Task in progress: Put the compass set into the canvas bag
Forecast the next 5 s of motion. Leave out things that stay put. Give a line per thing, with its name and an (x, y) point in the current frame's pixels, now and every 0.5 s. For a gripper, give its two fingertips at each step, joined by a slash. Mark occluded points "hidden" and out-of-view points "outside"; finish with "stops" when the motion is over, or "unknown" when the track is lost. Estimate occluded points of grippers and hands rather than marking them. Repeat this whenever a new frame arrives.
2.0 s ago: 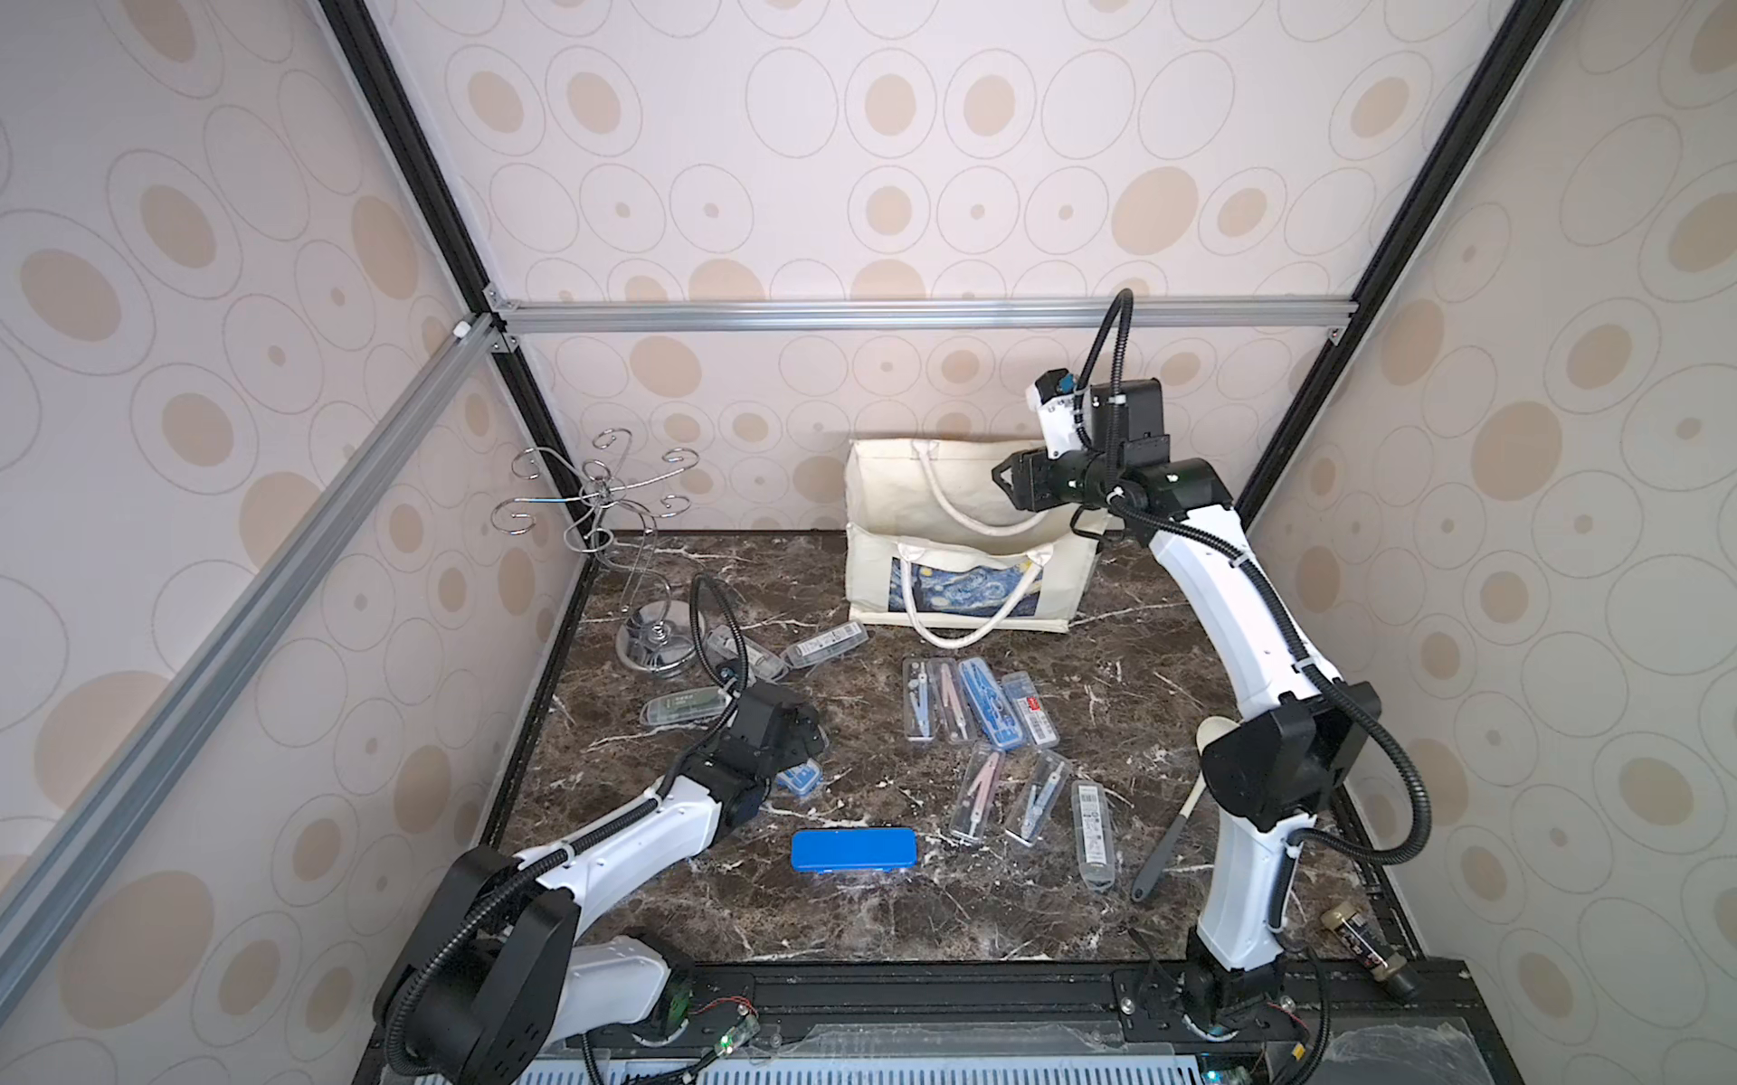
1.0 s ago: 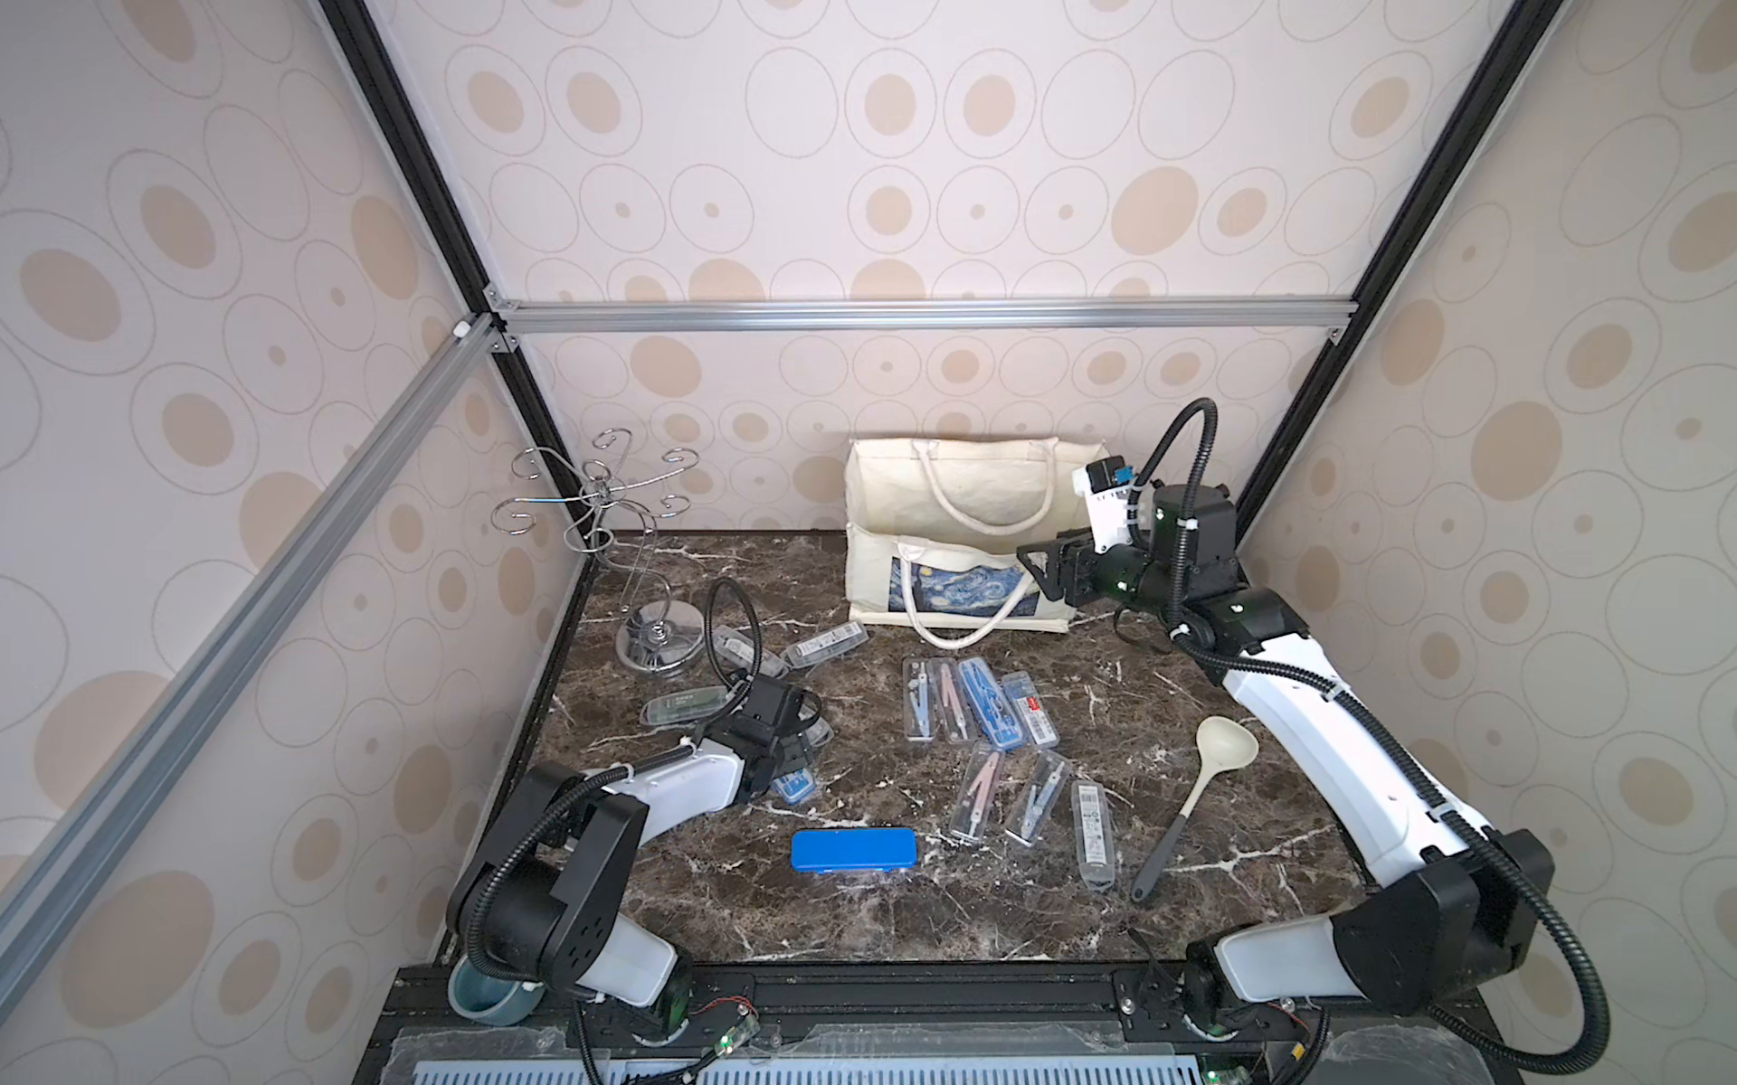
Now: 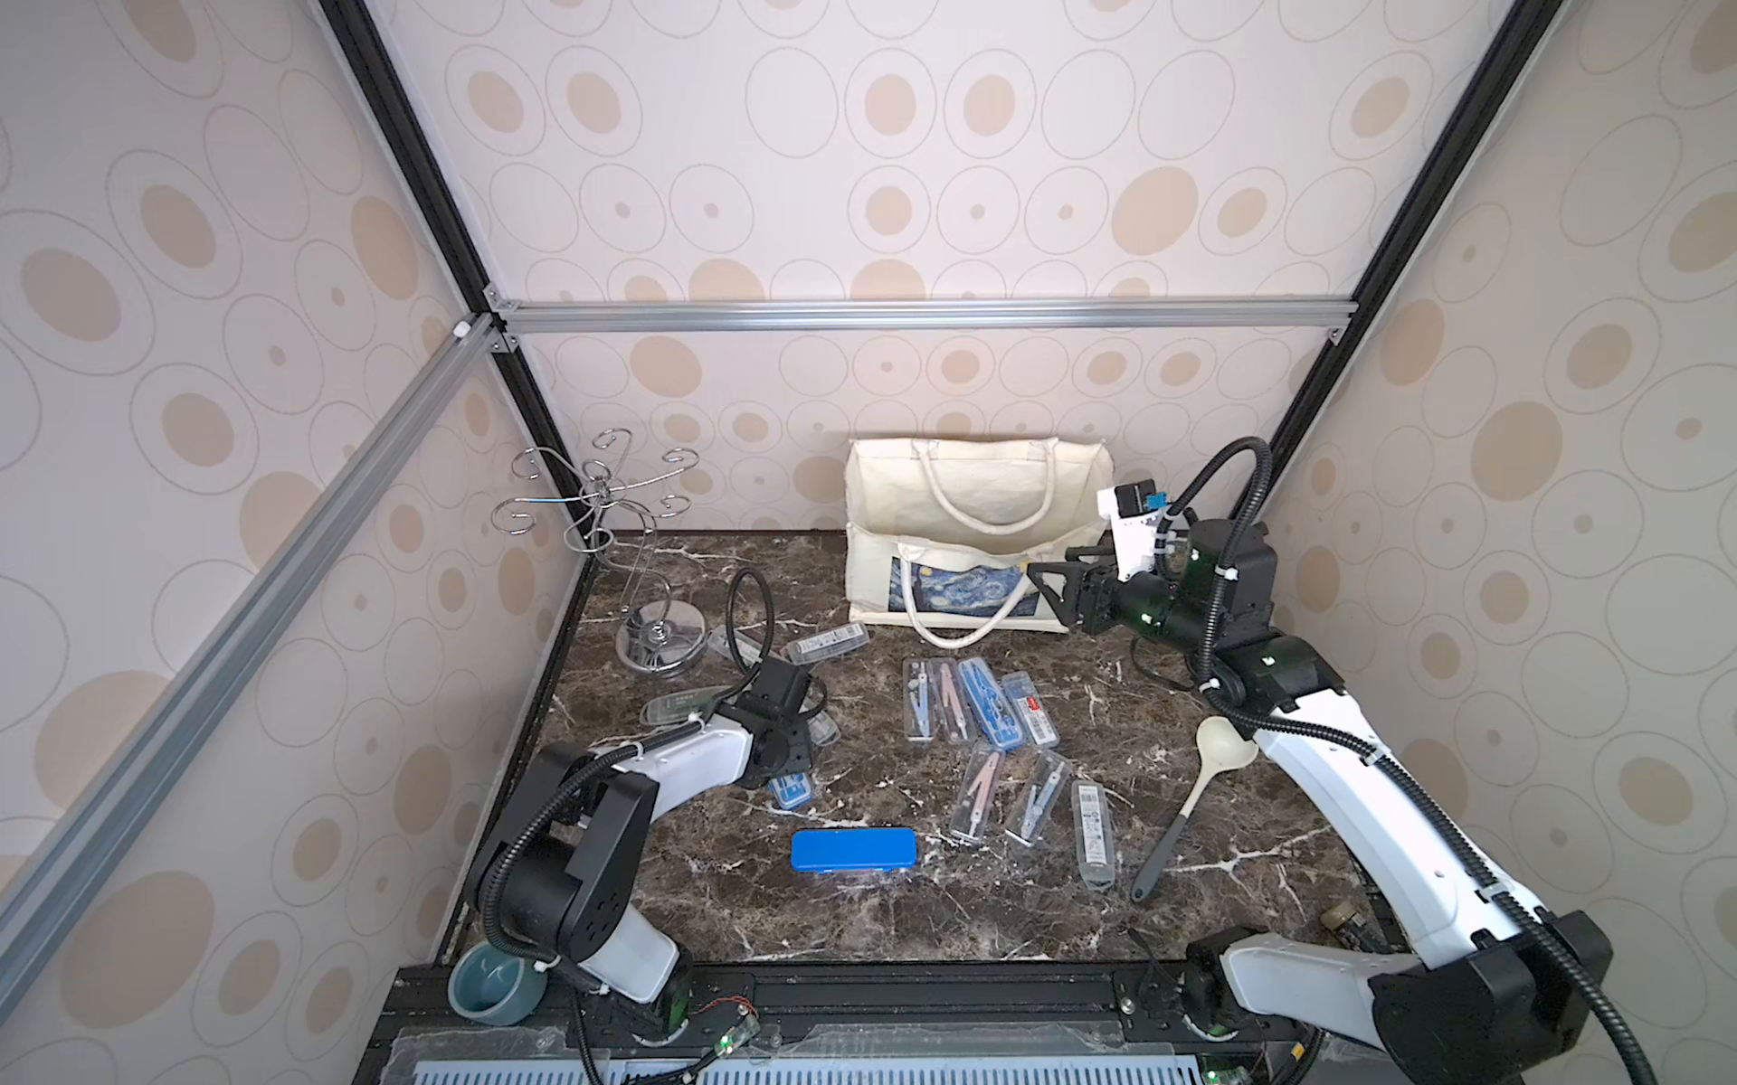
translucent blue compass case: (784, 768) (787, 765) (785, 765) (786, 763) (805, 736) (823, 708) (833, 691) (839, 682) (839, 685) (839, 688) (862, 617)
robot's left gripper: (763, 765)/(803, 753) (762, 756)/(806, 745) (765, 753)/(802, 744) (765, 764)/(802, 756) (788, 727)/(823, 725) (828, 693)/(861, 701) (830, 680)/(864, 691) (830, 680)/(863, 691) (828, 677)/(861, 688) (812, 672)/(872, 690) (796, 670)/(858, 690)
robot's right gripper: (1030, 567)/(1064, 554) (1025, 569)/(1057, 557) (1016, 576)/(1046, 565) (1004, 588)/(1030, 577) (930, 645)/(953, 630) (871, 647)/(893, 640) (843, 640)/(868, 634) (832, 641)/(847, 637) (829, 639)/(836, 638) (830, 641)/(836, 640) (842, 586)/(848, 584)

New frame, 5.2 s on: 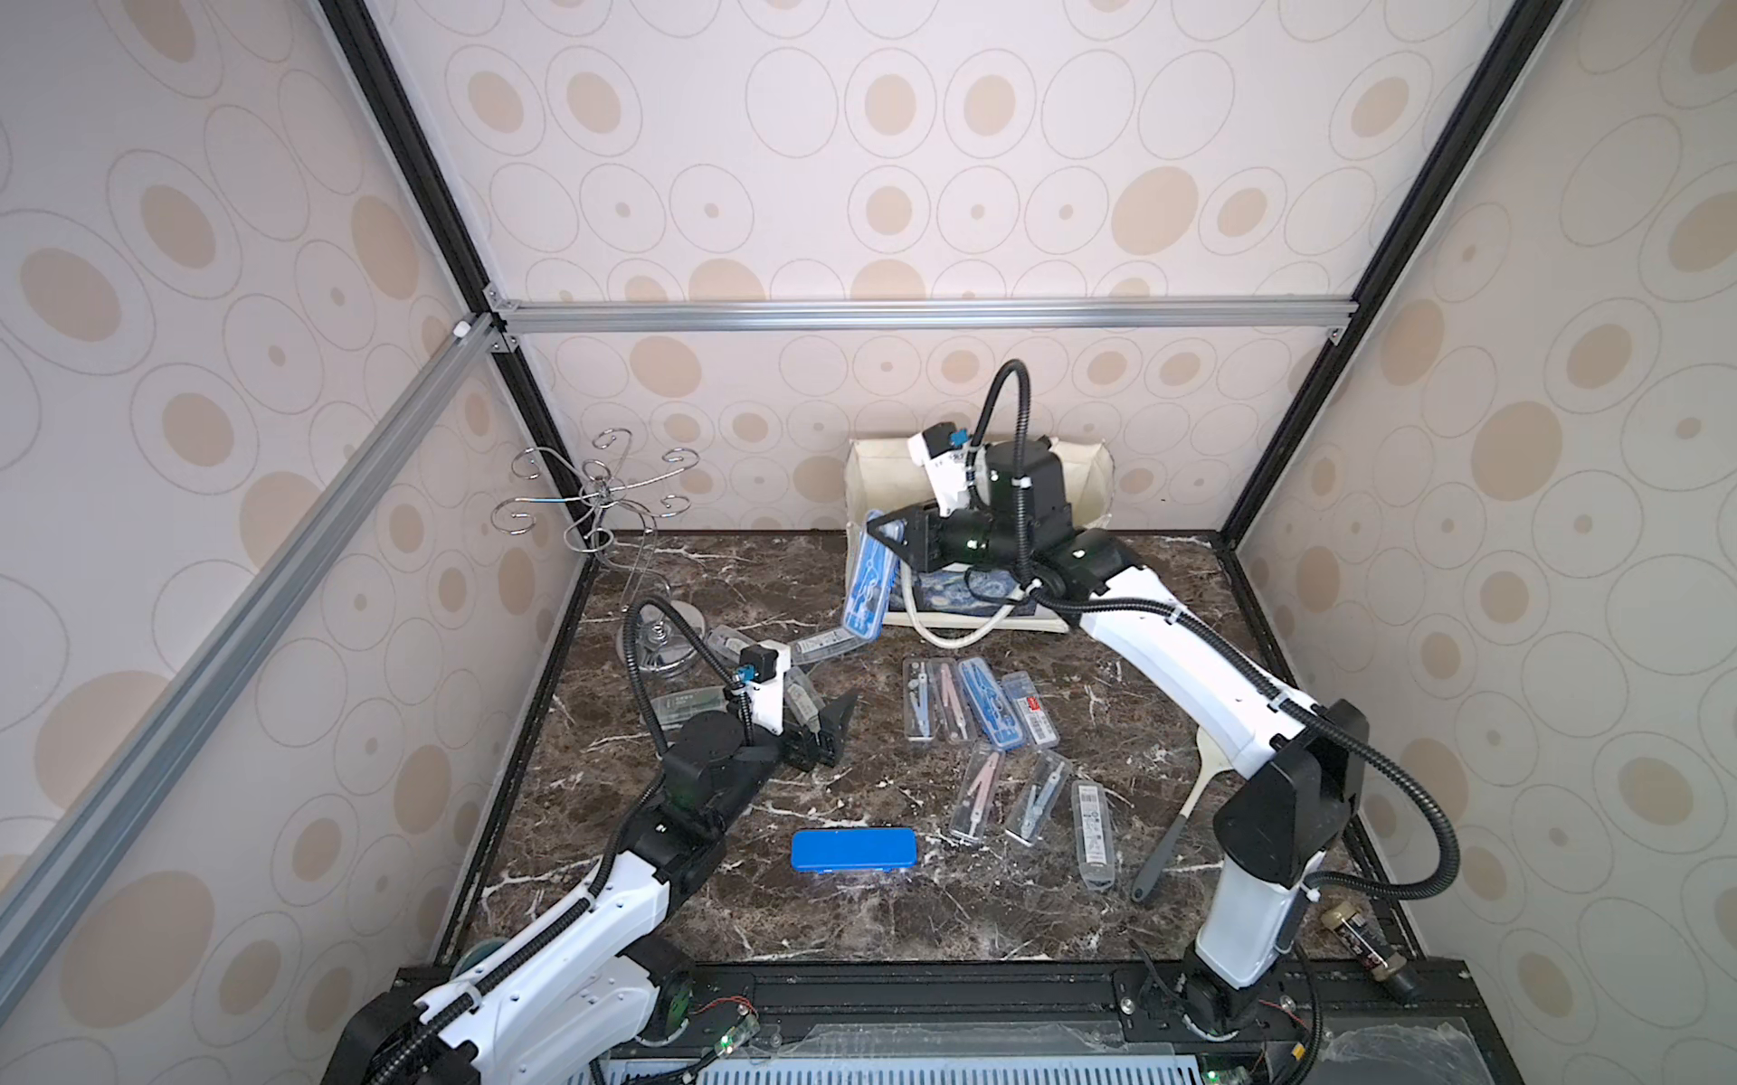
translucent blue compass case: (874, 580) (1023, 458) (1033, 512) (1038, 543) (1034, 545) hidden hidden hidden hidden hidden hidden
robot's left gripper: (793, 673)/(855, 692) (797, 698)/(858, 710) (809, 705)/(868, 709) (821, 709)/(879, 710) (832, 727)/(890, 730) (804, 726)/(866, 722) (707, 722)/(766, 693) (672, 731)/(725, 693) (669, 728)/(714, 681) (672, 731)/(714, 685) (674, 749)/(710, 713)
robot's right gripper: (872, 525)/(879, 523) (1035, 411)/(1043, 411) (1028, 482)/(1037, 481) (1028, 503)/(1037, 502) (1029, 483)/(1043, 480) (1019, 485)/(1038, 482) (1034, 460)/(1060, 454) (1047, 533)/(1072, 526) (1051, 550)/(1076, 542) stops

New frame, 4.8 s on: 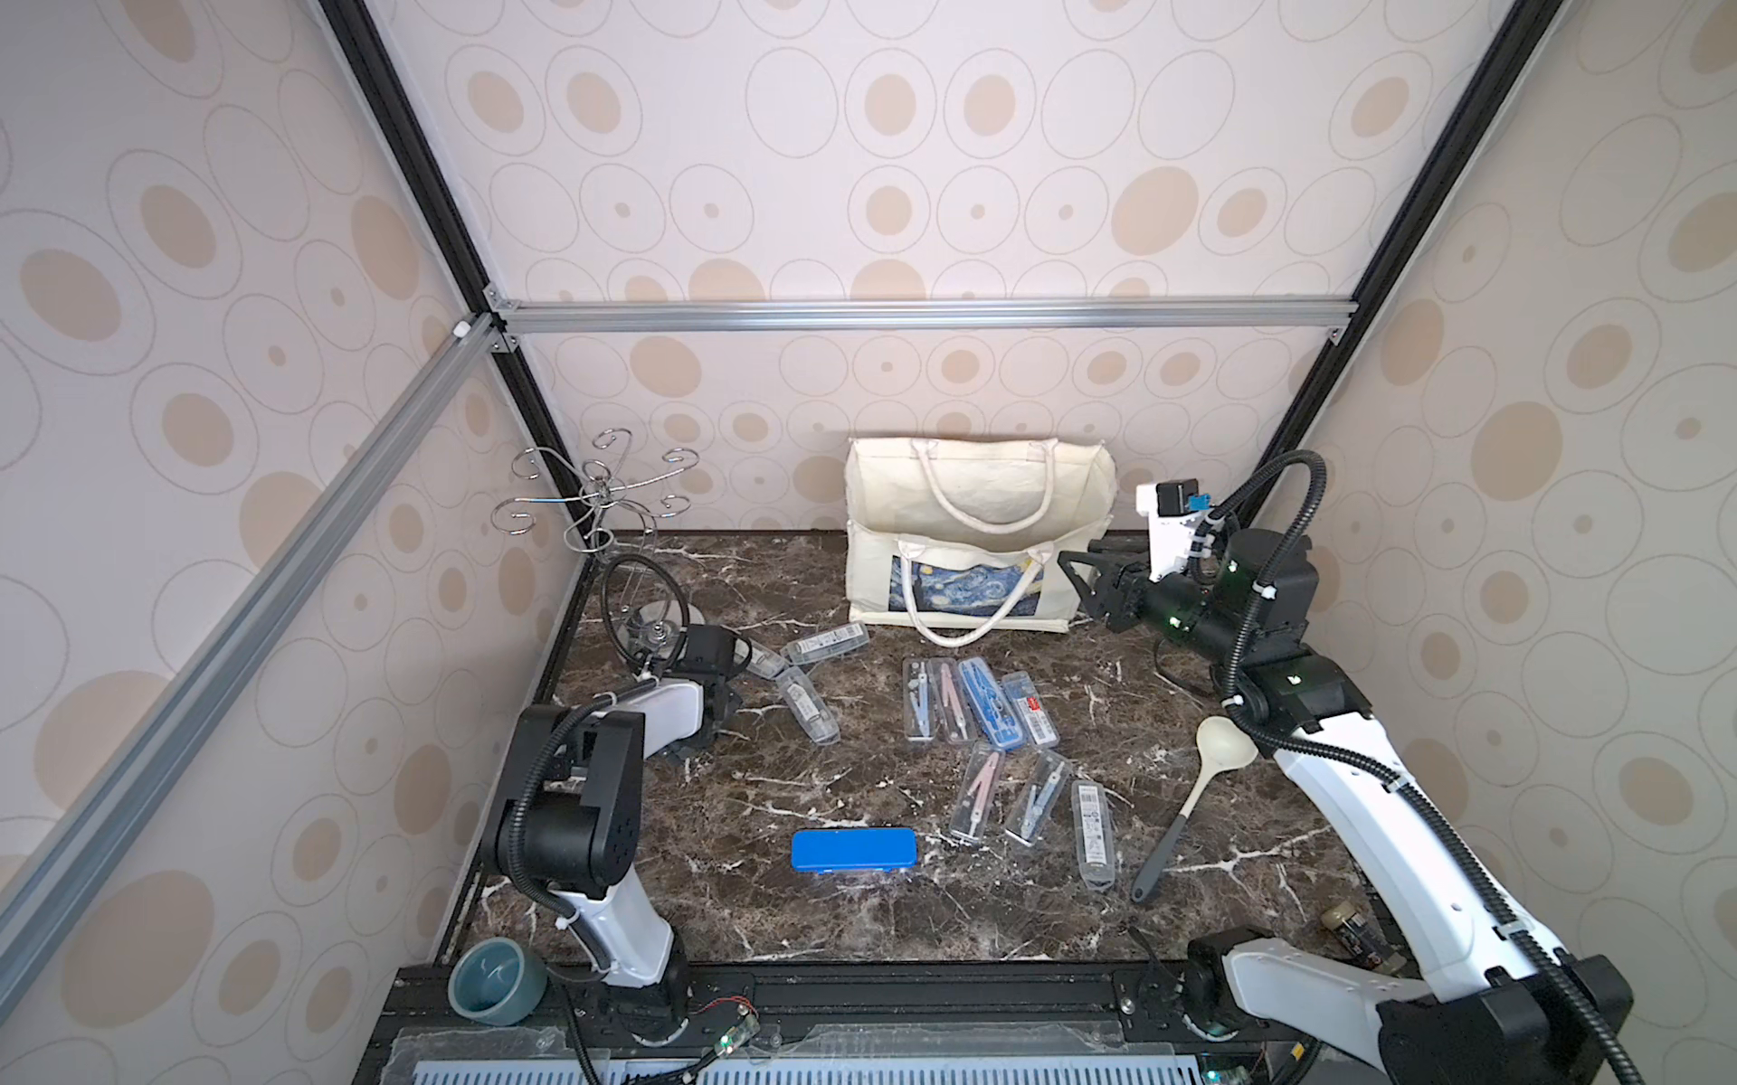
clear greenish compass case: hidden hidden hidden hidden (779, 673) (821, 671) (830, 676) (833, 678) (833, 676) (840, 660) (866, 597)
robot's left gripper: (673, 745)/(710, 705) (680, 733)/(713, 704) (691, 722)/(713, 703) (711, 730)/(733, 713) (772, 696)/(797, 688) (820, 689)/(846, 691) (829, 684)/(854, 690) (829, 688)/(854, 694) (830, 685)/(854, 691) (812, 677)/(869, 692) (795, 688)/(853, 706)
robot's right gripper: (1061, 555)/(1086, 546) (1059, 554)/(1084, 546) (1056, 555)/(1080, 548) (1046, 562)/(1068, 554) (983, 598)/(998, 584) (881, 638)/(899, 624) (830, 634)/(851, 625) (830, 637)/(852, 629) (820, 639)/(828, 637) (823, 640)/(830, 637) (873, 528)/(881, 526)

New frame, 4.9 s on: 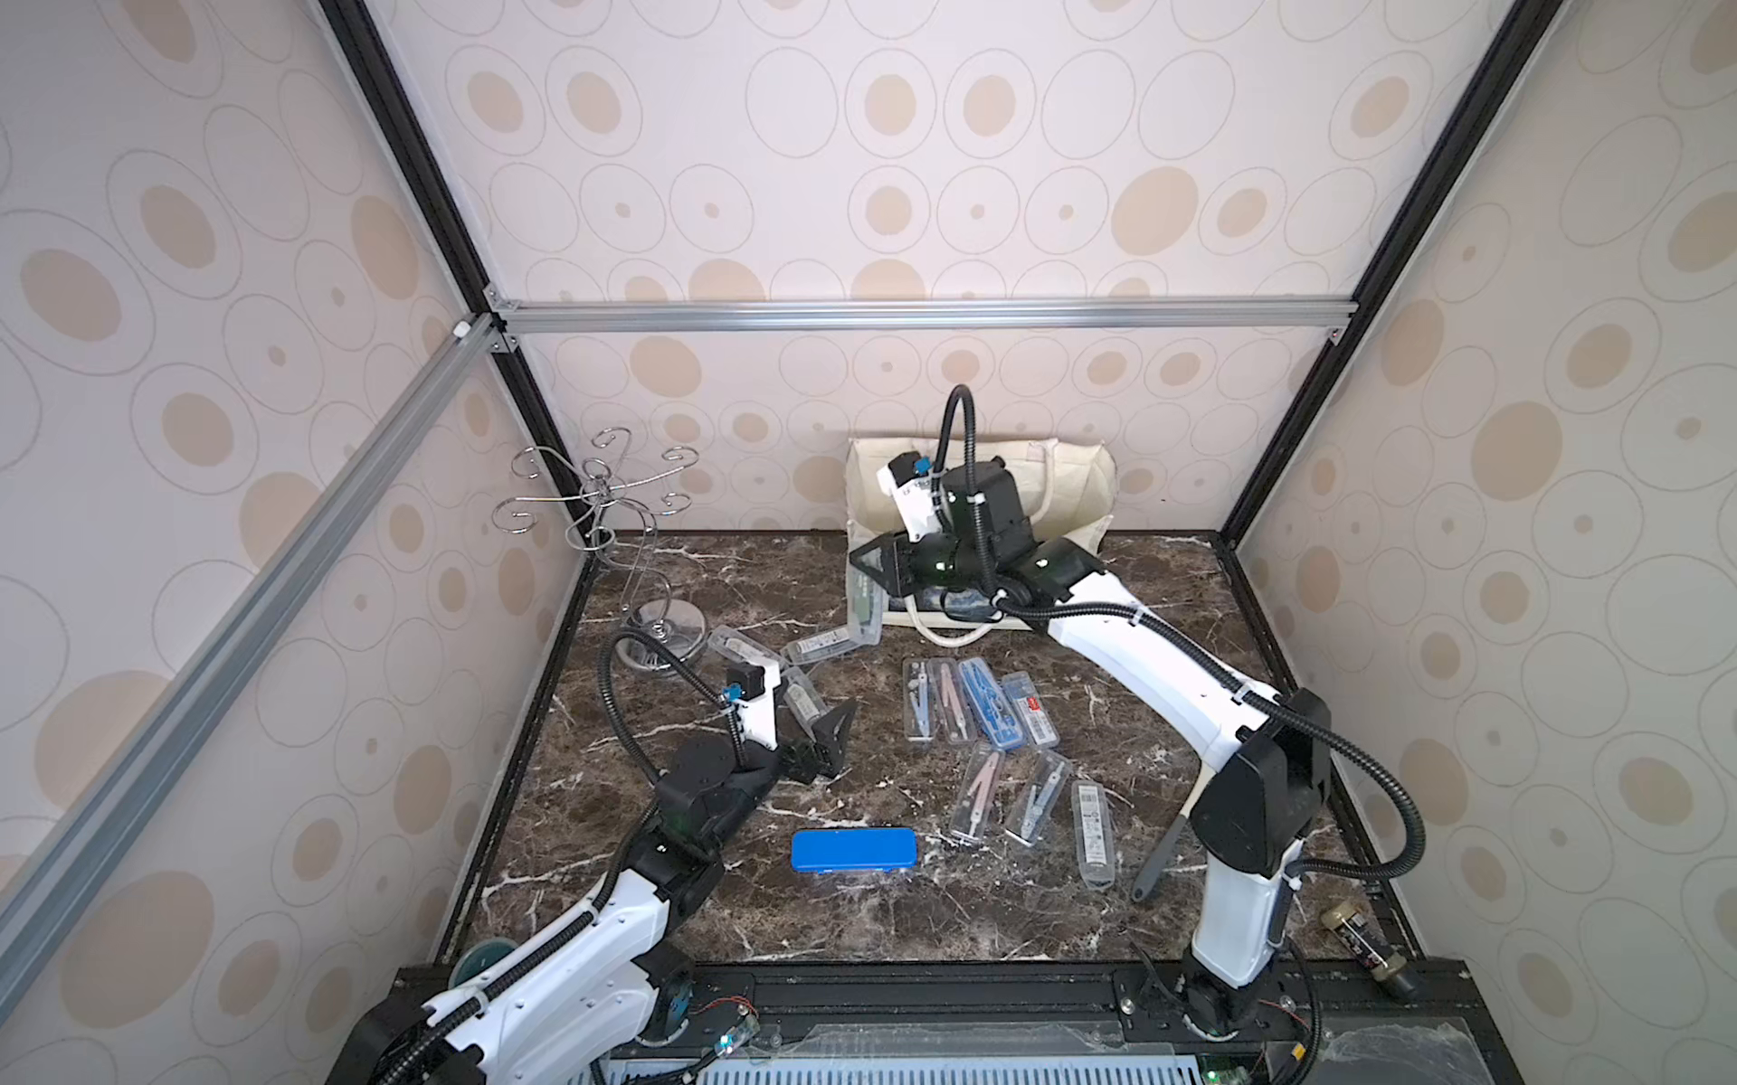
robot's left gripper: (796, 684)/(854, 702) (790, 703)/(848, 714) (764, 723)/(825, 717) (757, 725)/(819, 710) (786, 715)/(849, 720) (834, 681)/(875, 738) (867, 745)/(875, 818) (874, 815)/(869, 887) (868, 835)/(867, 890) (870, 834)/(870, 874) (883, 801)/(885, 842)
robot's right gripper: (853, 556)/(861, 553) (987, 436)/(996, 436) (1003, 500)/(1012, 499) (1000, 508)/(1015, 506) (992, 499)/(1014, 495) (1001, 505)/(1026, 496) (1030, 592)/(1056, 582) (1042, 620)/(1070, 612) stops

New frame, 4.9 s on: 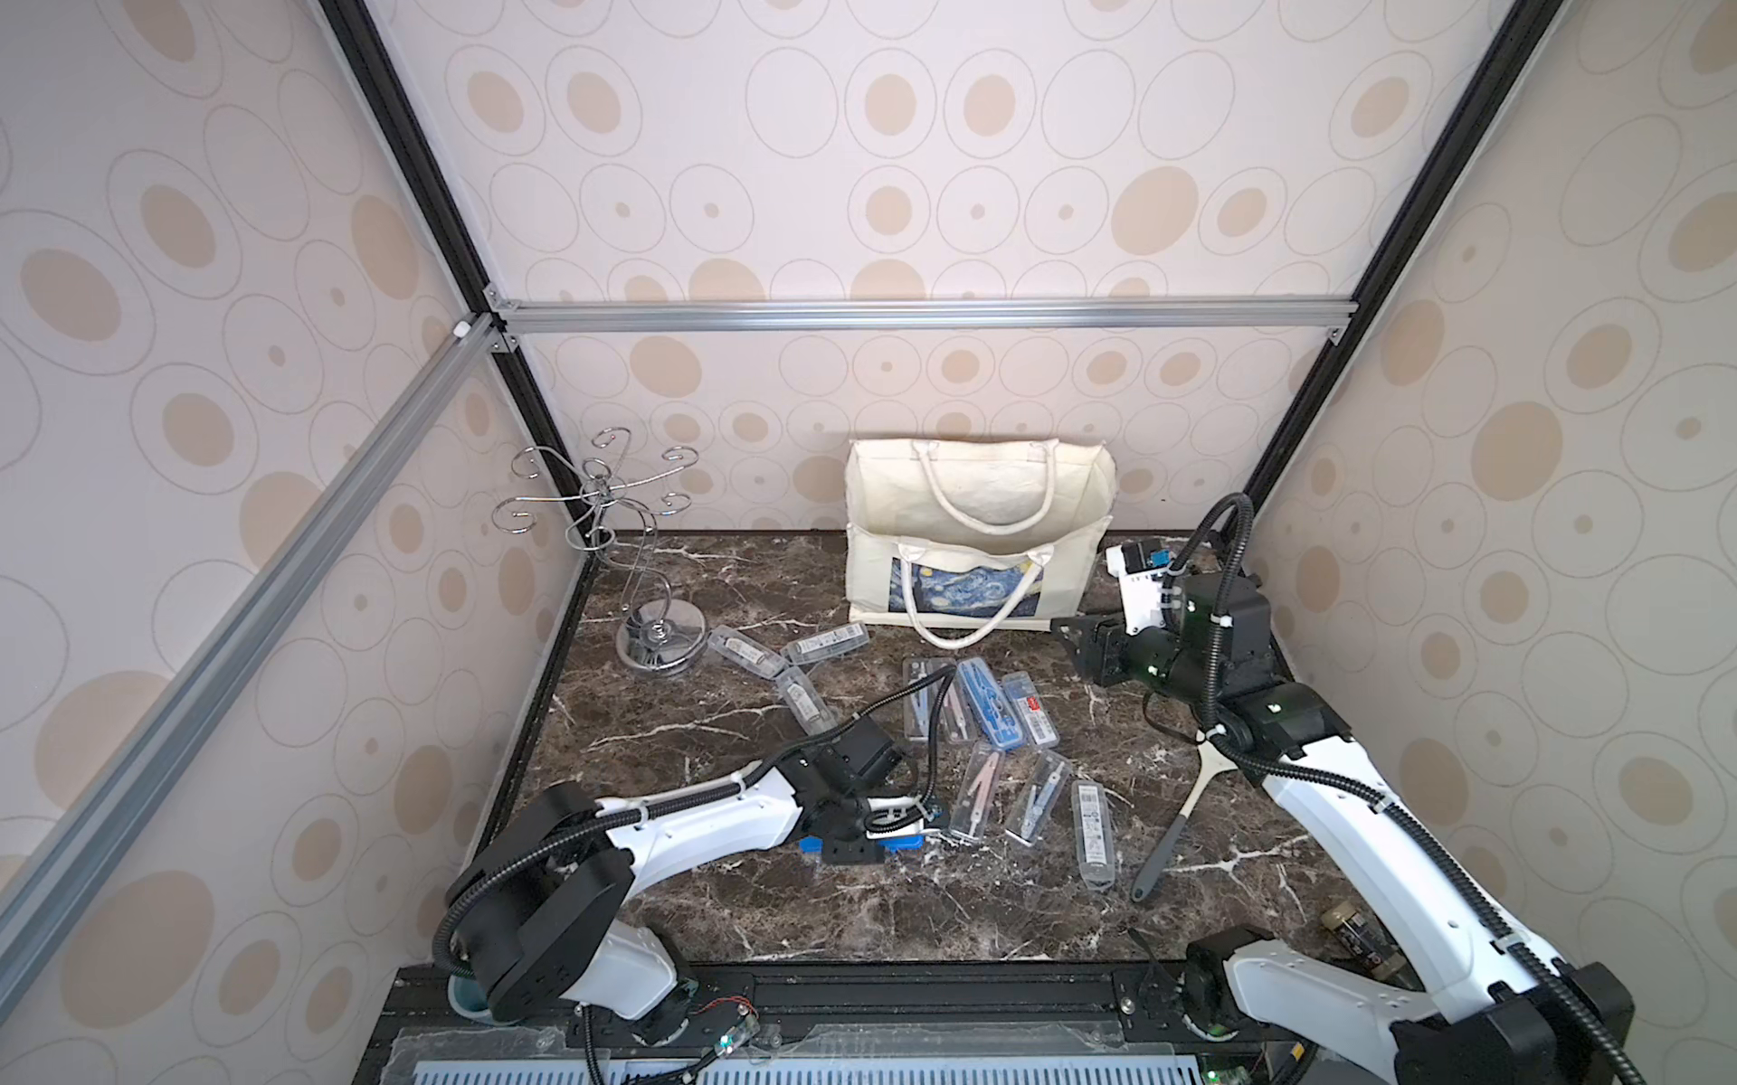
solid blue compass case: (860, 835) (891, 775) (914, 745) (928, 739) (931, 738) (943, 661) (957, 565) (972, 469) (1000, 490) (1028, 510) hidden
robot's left gripper: (879, 812)/(880, 853) (904, 750)/(916, 790) (923, 721)/(942, 759) (933, 721)/(953, 758) (932, 720)/(952, 757) (905, 688)/(950, 743) (815, 644)/(887, 672) (795, 685)/(863, 704) (790, 693)/(859, 700) (760, 702)/(826, 690) (752, 709)/(818, 694)
robot's right gripper: (1053, 621)/(1083, 613) (1030, 640)/(1056, 633) (979, 696)/(995, 688) (952, 732)/(969, 724) (943, 729)/(950, 726) (941, 714)/(947, 711) (937, 611)/(944, 607) (987, 464)/(996, 460) (1019, 502)/(1028, 501) (1017, 491)/(1030, 490) (1012, 490)/(1028, 488)

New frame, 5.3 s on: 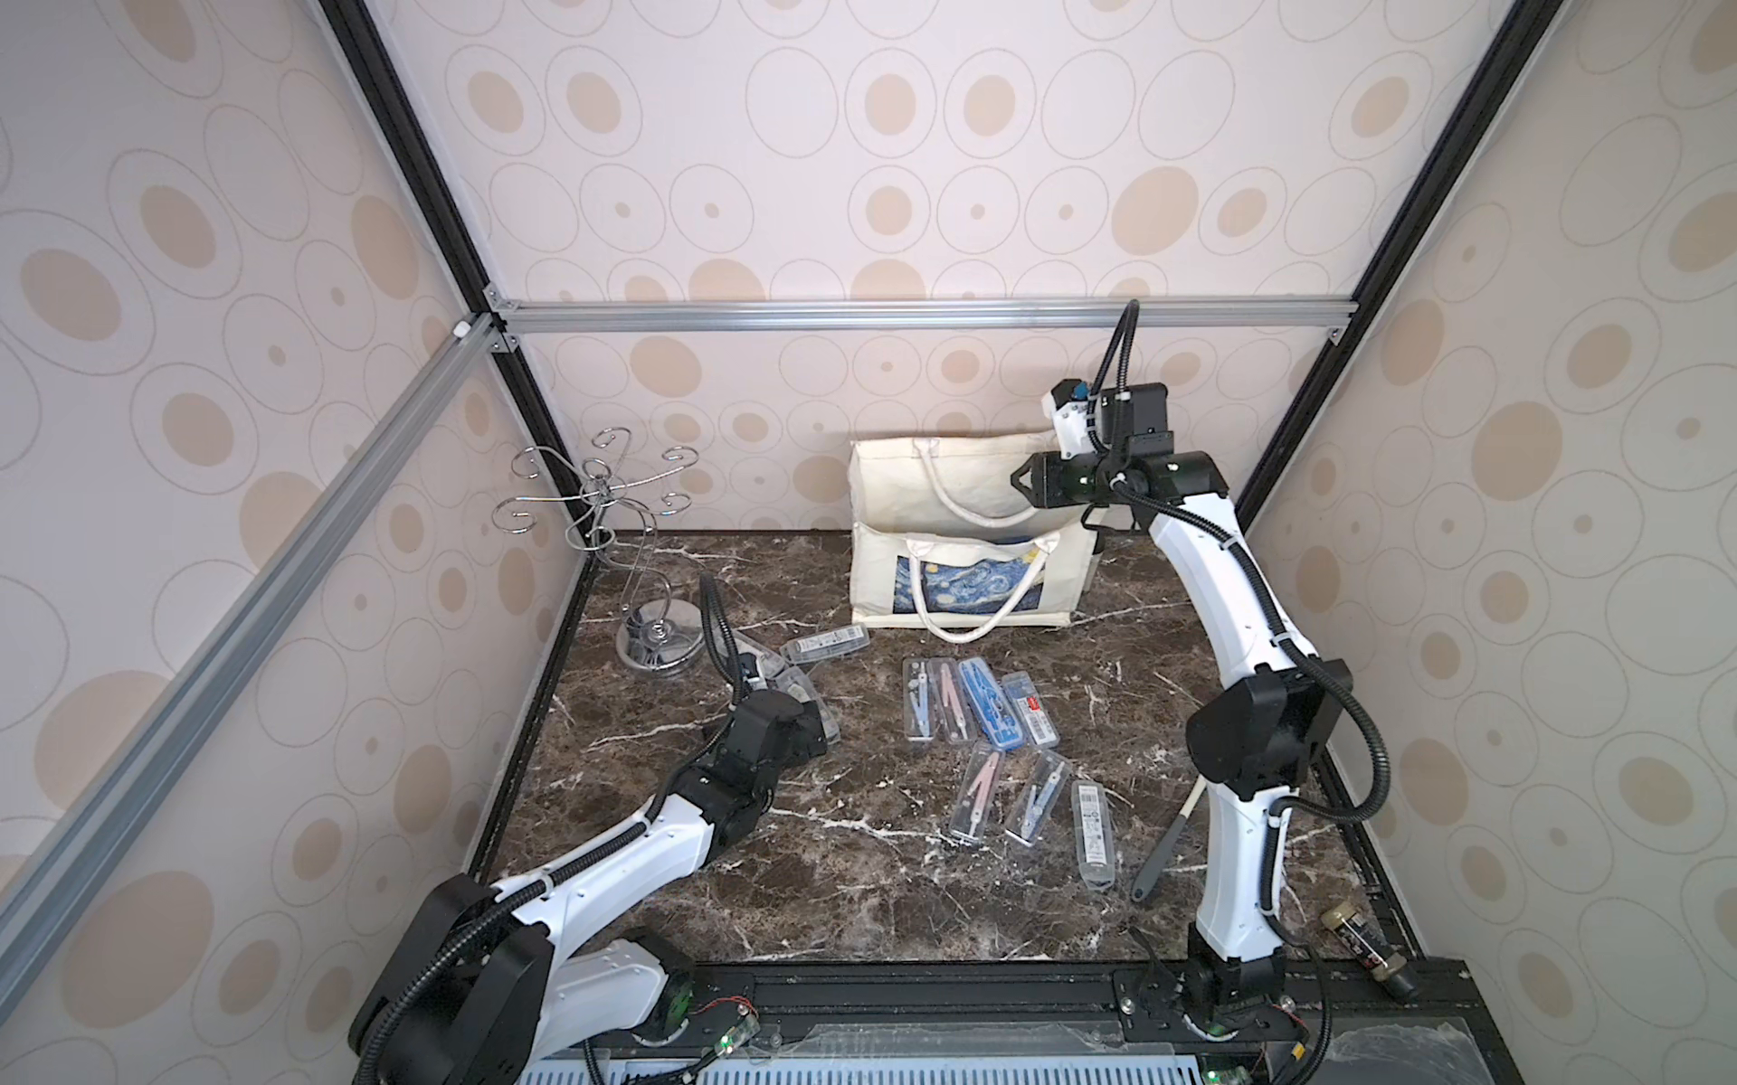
clear grey compass case: (806, 705) (806, 705) (820, 708) (821, 711) (822, 714) (864, 693) (895, 682) (901, 678) (903, 678) (916, 632) (935, 555)
robot's left gripper: (744, 723)/(809, 705) (764, 721)/(826, 708) (789, 722)/(837, 709) (802, 717)/(827, 709) (802, 730)/(827, 725) (853, 697)/(877, 703) (892, 692)/(912, 703) (895, 687)/(915, 698) (891, 681)/(916, 695) (864, 691)/(913, 717) (830, 702)/(883, 726)
robot's right gripper: (1012, 478)/(1031, 476) (1024, 489)/(1044, 485) (1045, 575)/(1067, 566) (1026, 611)/(1046, 602) (984, 640)/(1002, 631) (942, 659)/(960, 655) (923, 647)/(946, 647) (907, 651)/(922, 652) (904, 646)/(910, 647) (913, 639)/(919, 639) (925, 525)/(932, 523)

